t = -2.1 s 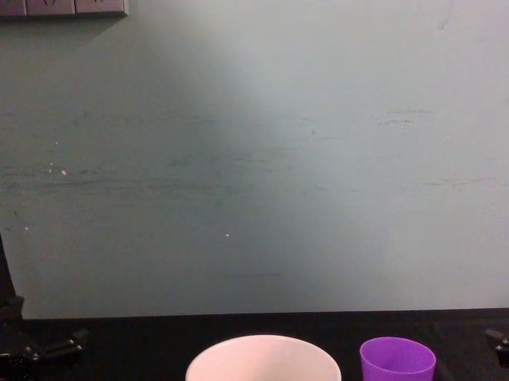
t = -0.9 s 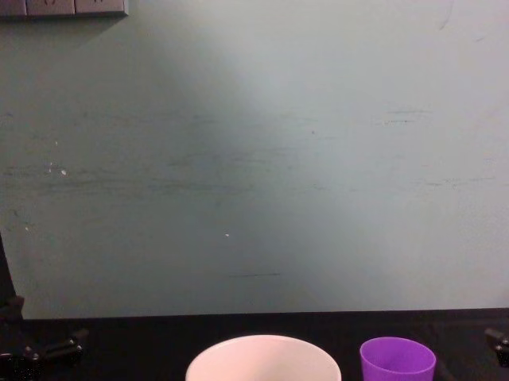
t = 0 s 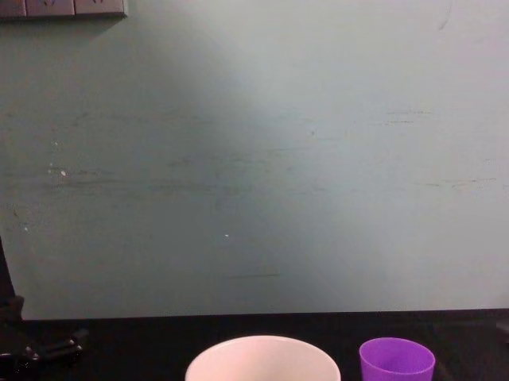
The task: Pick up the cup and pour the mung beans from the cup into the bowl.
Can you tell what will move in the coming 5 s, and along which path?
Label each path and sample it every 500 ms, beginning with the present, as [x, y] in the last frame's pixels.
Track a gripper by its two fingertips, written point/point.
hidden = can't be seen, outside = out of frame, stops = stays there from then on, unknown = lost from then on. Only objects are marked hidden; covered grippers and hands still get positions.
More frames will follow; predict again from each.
purple plastic cup: [396, 375] [396, 375] [396, 375] [396, 375] [396, 375] [393, 374] [385, 371] [393, 372] stops
robot's right gripper: [501, 337]/outside outside outside outside outside outside/[434, 367] outside/[412, 357] outside/[423, 357] outside/[421, 352] [353, 379]/[411, 347] [353, 379]/[411, 347]

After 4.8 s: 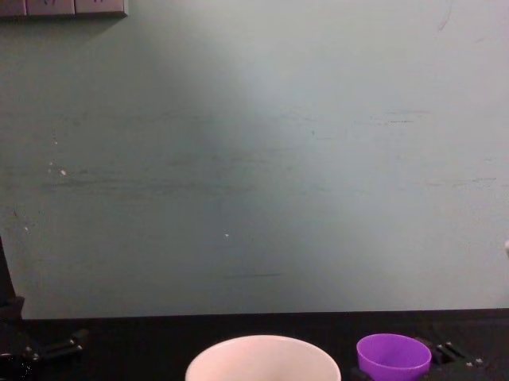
purple plastic cup: [393, 372] [393, 372] [393, 372] [397, 360] [412, 322] [421, 262] [401, 240] [393, 239] stops
robot's right gripper: [354, 379]/[411, 348] [355, 377]/[408, 348] [359, 375]/[403, 351] [362, 371]/[404, 347] [378, 310]/[416, 287] [401, 249]/[429, 224] [364, 227]/[393, 203] stops

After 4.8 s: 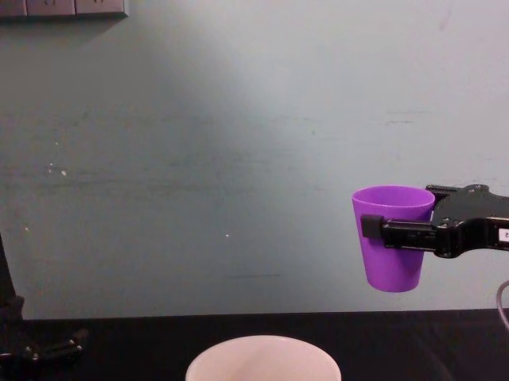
purple plastic cup: [393, 237] [393, 237] [393, 237] [393, 237] [393, 237] [393, 237] [393, 237] [393, 237] [393, 237] [393, 237] [377, 238]
robot's right gripper: [366, 226]/[393, 201] [366, 226]/[393, 201] [366, 226]/[393, 201] [366, 227]/[393, 201] [366, 227]/[393, 201] [366, 227]/[393, 201] [366, 227]/[393, 201] [366, 227]/[393, 201] [366, 226]/[393, 201] [366, 227]/[393, 201] [351, 225]/[379, 203]

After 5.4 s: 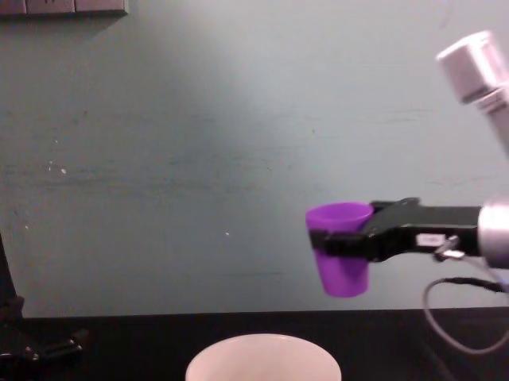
purple plastic cup: [341, 248] [327, 269] [328, 276] [330, 284] [326, 291] [321, 297] [318, 301] [317, 298] [317, 291] [319, 286] [331, 273]
mung beans: hidden hidden hidden hidden [327, 306] [319, 316] [311, 328] hidden hidden hidden hidden
robot's right gripper: [313, 241]/[342, 217] [301, 277]/[323, 236] [323, 289]/[329, 233] [330, 313]/[324, 254] [322, 314]/[308, 258] [320, 321]/[299, 269] [318, 324]/[295, 273] [316, 326]/[289, 279] [316, 317]/[287, 274] [318, 315]/[287, 276] [324, 296]/[299, 250]

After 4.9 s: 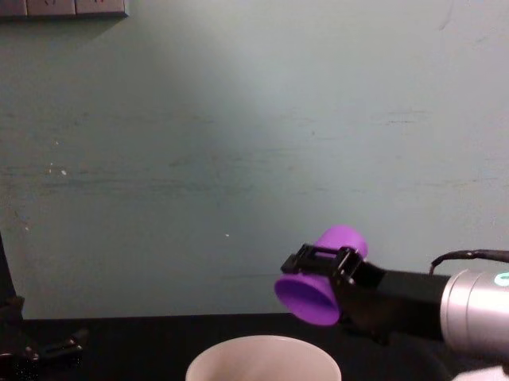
purple plastic cup: [321, 275] [371, 261] [376, 302] [375, 317] [377, 318] [388, 330] [387, 353] [387, 357] [387, 362] stops
robot's right gripper: [320, 301]/[291, 261] [359, 286]/[365, 232] [352, 306]/[373, 268] [352, 319]/[371, 283] [349, 314]/[368, 278] [370, 328]/[388, 291] [362, 359]/[381, 326] [361, 364]/[382, 336] [361, 361]/[382, 334] [359, 365]/[385, 331] [359, 365]/[387, 328]

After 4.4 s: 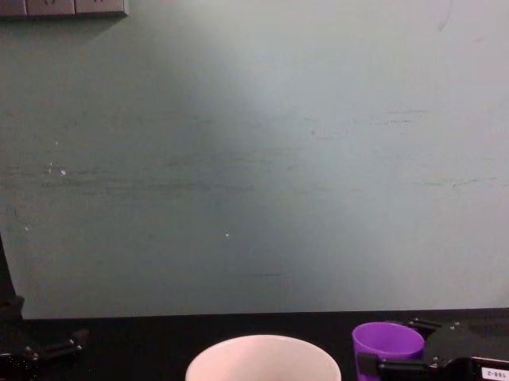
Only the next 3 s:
robot's right gripper: [360, 363]/[384, 332] [359, 367]/[387, 330] [368, 331]/[398, 294] [404, 281]/[454, 254] [463, 294]/outside [463, 299]/outside [462, 298]/outside

